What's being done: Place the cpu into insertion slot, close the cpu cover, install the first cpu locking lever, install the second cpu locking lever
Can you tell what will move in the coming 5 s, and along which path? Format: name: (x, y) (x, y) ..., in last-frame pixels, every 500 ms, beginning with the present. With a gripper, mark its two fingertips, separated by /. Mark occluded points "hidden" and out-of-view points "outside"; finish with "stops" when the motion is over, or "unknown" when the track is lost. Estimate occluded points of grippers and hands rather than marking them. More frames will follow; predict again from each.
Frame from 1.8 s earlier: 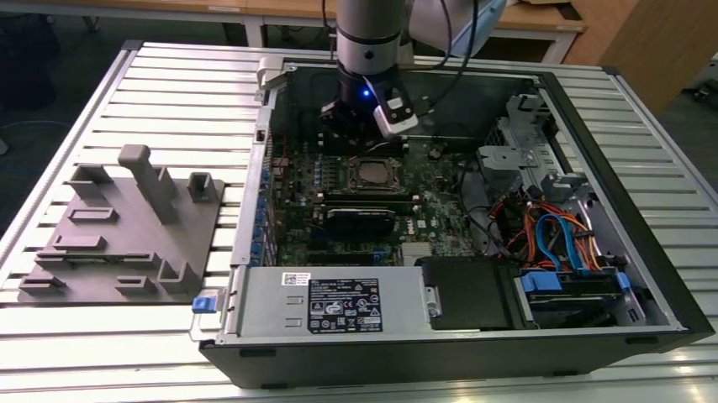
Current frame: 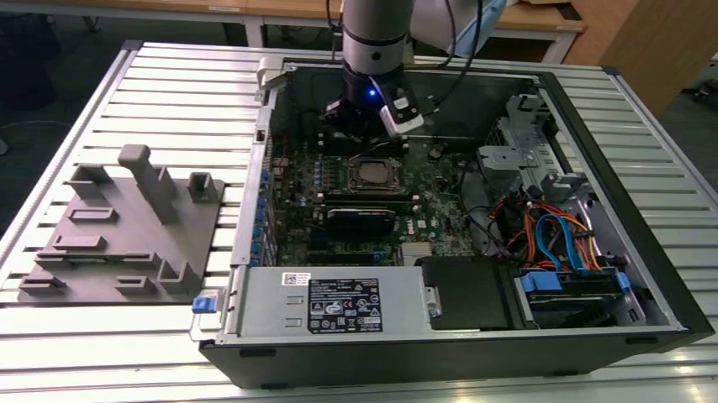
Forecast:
gripper: (365, 154)/(365, 154) (366, 154)/(366, 154) (367, 154)/(367, 154) (368, 154)/(368, 154) (370, 154)/(370, 154) (371, 154)/(371, 154) (372, 154)/(372, 154) (375, 154)/(375, 154) (378, 154)/(378, 154) stops

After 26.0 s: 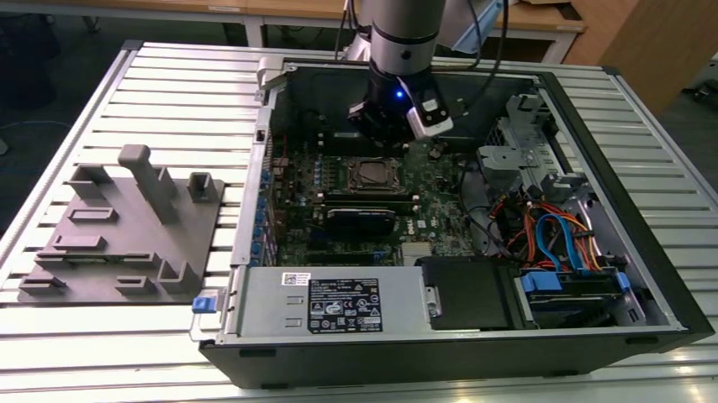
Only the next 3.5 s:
gripper: (385, 160)/(385, 160) (385, 160)/(385, 160) (386, 156)/(386, 156) (387, 161)/(387, 161) (384, 165)/(384, 165) (381, 166)/(381, 166) (382, 171)/(382, 171) (382, 175)/(382, 175)

